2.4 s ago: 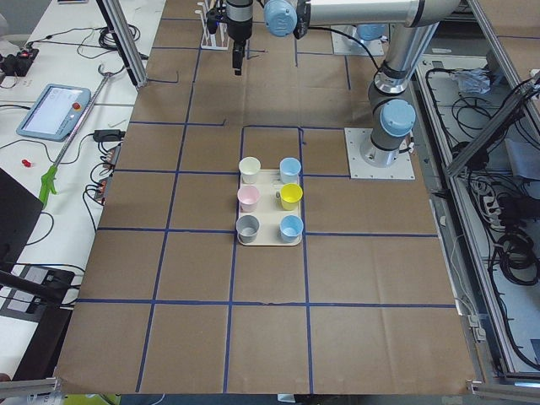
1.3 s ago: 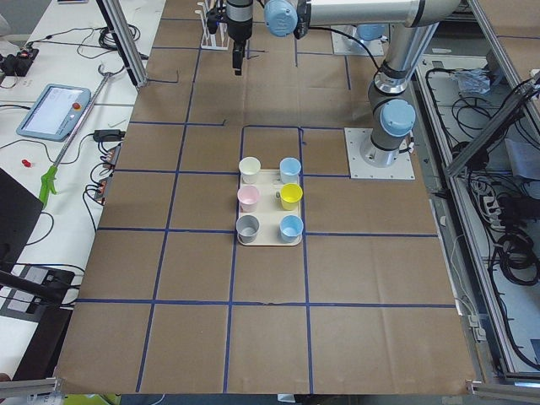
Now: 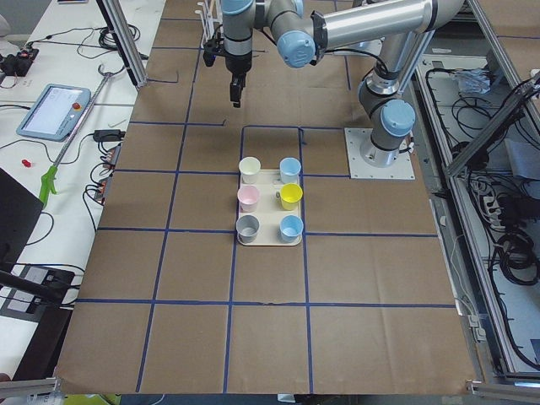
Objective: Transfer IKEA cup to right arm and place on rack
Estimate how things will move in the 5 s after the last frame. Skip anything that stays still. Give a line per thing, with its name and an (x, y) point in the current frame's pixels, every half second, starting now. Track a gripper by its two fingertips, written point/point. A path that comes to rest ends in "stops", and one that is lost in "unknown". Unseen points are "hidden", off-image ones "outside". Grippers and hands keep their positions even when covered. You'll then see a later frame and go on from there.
cream white cup: (250, 170) (250, 170) (250, 170) (250, 170) (250, 170) (250, 170) (250, 170) (249, 169) (242, 162) (236, 156) (229, 147)
robot's left gripper: (237, 108)/(242, 89) (234, 125)/(238, 106) (238, 133)/(241, 113) (246, 139)/(247, 119) (251, 150)/(251, 131) (252, 158)/(253, 139) (247, 164)/(249, 146) (245, 170)/(246, 152) (249, 169)/(250, 160) (241, 156)/(241, 156) (230, 136)/(230, 135)

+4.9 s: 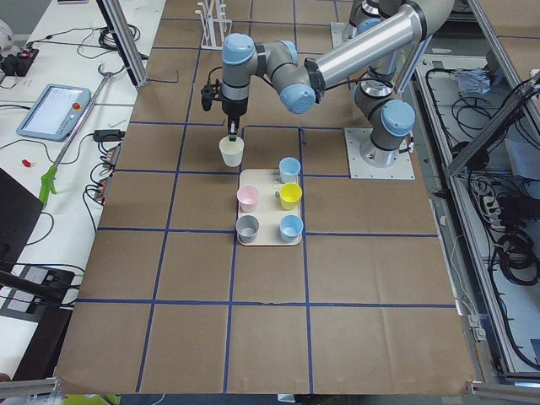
cream white cup: (231, 151) (220, 130) (213, 103) (205, 75) (203, 56) (207, 47) (211, 38) (215, 34) stops
robot's left gripper: (233, 141)/(233, 140) (221, 120)/(221, 119) (202, 95)/(202, 95) (202, 67)/(203, 67) (215, 47)/(215, 47) (222, 36)/(222, 35) (224, 35)/(224, 35) (226, 33)/(226, 33) stops
robot's right gripper: outside outside (231, 0)/(241, 10) (229, 3)/(239, 19) (232, 3)/(241, 21) (233, 3)/(241, 21) (231, 11)/(241, 30) (222, 14)/(233, 34) (219, 15)/(230, 35) (216, 19)/(227, 38) (213, 21)/(224, 40)

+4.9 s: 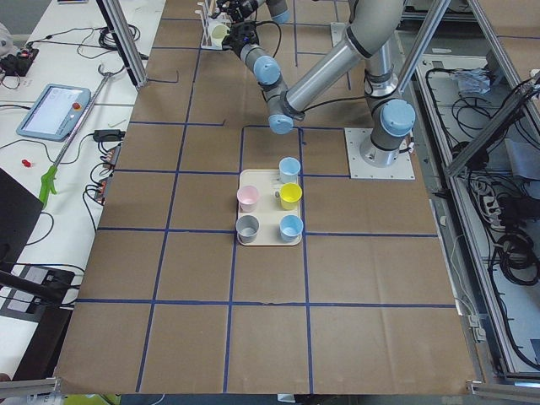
robot's left gripper: (229, 33)/(229, 32) (229, 33)/(229, 33) (229, 34)/(229, 33) (229, 34)/(229, 34) (229, 34)/(229, 33) (228, 34)/(229, 33) (229, 33)/(229, 33) (228, 33)/(229, 33) (225, 33)/(230, 32) (218, 36)/(237, 31) (214, 52)/(234, 43)

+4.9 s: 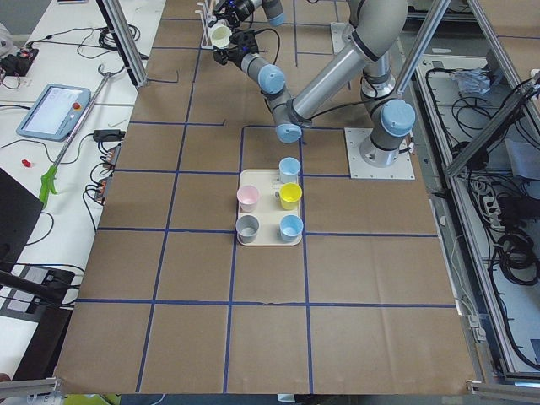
cream white cup: (219, 35) (214, 24) (208, 13) hidden hidden hidden (193, 1) (194, 3) (195, 5) (197, 7) (198, 12)
robot's left gripper: (215, 48)/(235, 40) (202, 67)/(219, 54) (185, 78)/(197, 60) (204, 78)/(209, 60) (236, 79)/(239, 61) (246, 79)/(248, 62) (251, 99)/(254, 80) (273, 130)/(275, 110) (295, 144)/(294, 125) (299, 151)/(298, 132) (294, 158)/(294, 138)
robot's right gripper: (210, 29)/(218, 43) (206, 22)/(214, 37) (200, 4)/(205, 16) outside outside outside outside outside (190, 6)/outside (192, 7)/(192, 1) (193, 10)/(194, 3)

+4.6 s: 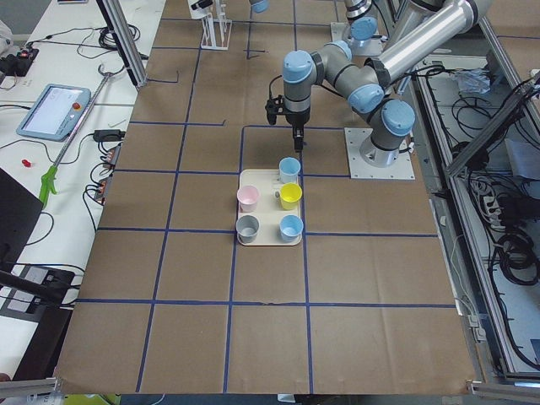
cream white cup: (197, 8) (198, 13) (198, 18) stops
light blue cup: (289, 170) (289, 170) (289, 170) (289, 171) (287, 171) (286, 171) (275, 157) (257, 137) (230, 110) (210, 82) (207, 58)
robot's left gripper: (299, 152)/(298, 132) (293, 160)/(292, 140) (293, 167)/(292, 148) (290, 175)/(289, 156) (288, 173)/(288, 162) (286, 167)/(286, 166) (279, 155)/(279, 154) (258, 131)/(258, 130) (229, 105)/(229, 104) (213, 73)/(213, 73) (215, 52)/(216, 52)
robot's right gripper: (192, 8)/(193, 2) (193, 10)/(195, 3) (193, 8)/outside outside outside outside outside outside stops

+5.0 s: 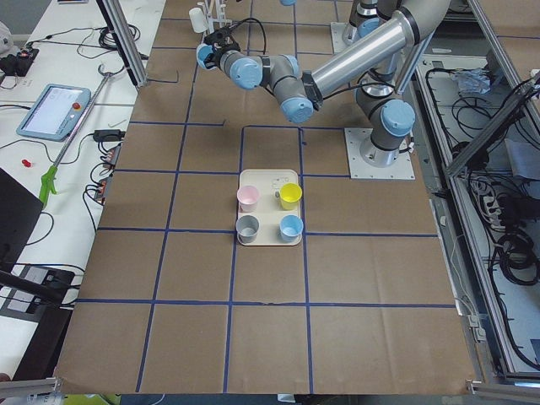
light blue cup: (207, 56) (214, 49) (221, 43) (226, 38) (227, 36) stops
robot's left gripper: (215, 51)/(216, 51) (222, 44)/(222, 44) (232, 40)/(233, 40) (235, 37)/(235, 36) stops
robot's right gripper: outside outside/(224, 0) outside/(231, 10) (227, 1)/(236, 23) (229, 11)/(239, 32) (227, 16)/(238, 37) (224, 18)/(234, 39) (220, 20)/(230, 40) (219, 25)/(229, 46) stops

